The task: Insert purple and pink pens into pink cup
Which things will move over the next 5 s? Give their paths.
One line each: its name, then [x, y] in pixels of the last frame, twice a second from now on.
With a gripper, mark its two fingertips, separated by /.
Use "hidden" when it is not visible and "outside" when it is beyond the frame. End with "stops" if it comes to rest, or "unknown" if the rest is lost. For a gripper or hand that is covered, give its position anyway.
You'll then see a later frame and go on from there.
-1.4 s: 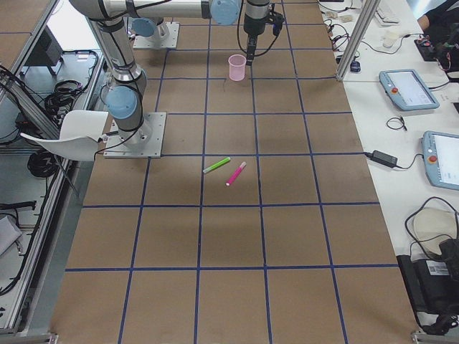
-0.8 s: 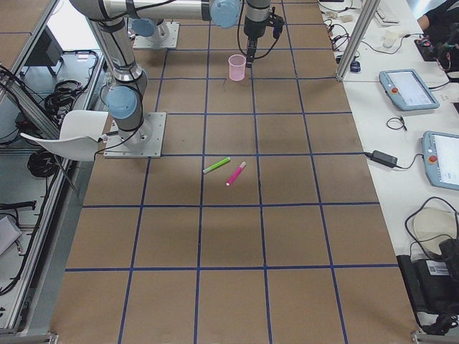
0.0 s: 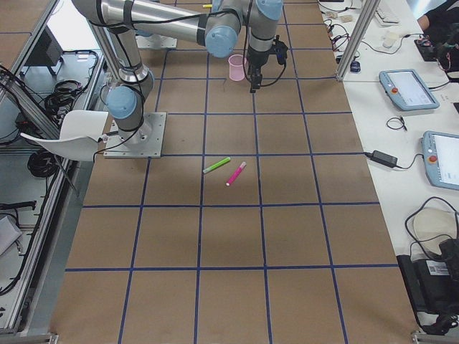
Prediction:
pink pen: [236, 173] [236, 173] [236, 173] [236, 173] [236, 173] [236, 173] [236, 174] [237, 173] [251, 163] [264, 145] [273, 94]
right gripper: [252, 92]/[255, 87] [248, 121]/[254, 116] [244, 149]/[253, 144] [239, 172]/[251, 168] [233, 176]/[246, 175] [229, 176]/[242, 178] [230, 177]/[239, 179] [232, 177]/[237, 179] [247, 165]/[252, 166] [262, 146]/[267, 146] [271, 94]/[276, 94]

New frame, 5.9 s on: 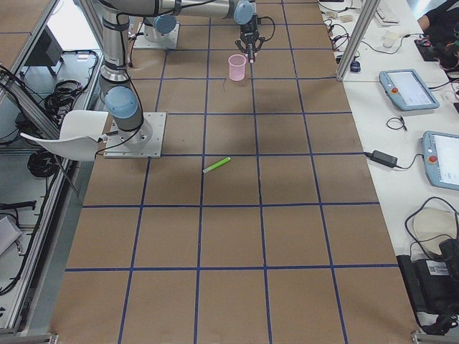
pink pen: [250, 53] [243, 52] [236, 52] [235, 57] [236, 63] [236, 68] stops
right gripper: [248, 53]/[253, 53] [241, 52]/[246, 52] [233, 50]/[238, 50] [230, 50]/[241, 50] [229, 50]/[245, 49] [233, 54]/[250, 51] [250, 66]/[254, 59] [266, 77]/[257, 65] [264, 73]/[259, 62] [261, 68]/[260, 59] [261, 66]/[261, 57]

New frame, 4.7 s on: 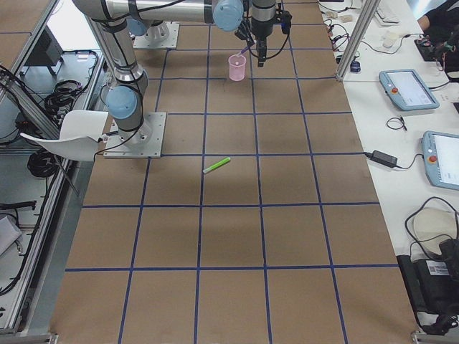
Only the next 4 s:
purple pen: [245, 49] [243, 52] [241, 56] [239, 61] [238, 67] stops
right gripper: [260, 67]/[261, 58] [261, 65]/[261, 57] [258, 64]/[259, 56] [251, 64]/[251, 56] [243, 64]/[244, 56] stops
left gripper: [249, 47]/[250, 44] [247, 50]/[249, 47] [245, 52]/[247, 49] [243, 53]/[246, 48] [241, 54]/[245, 47] outside outside outside outside

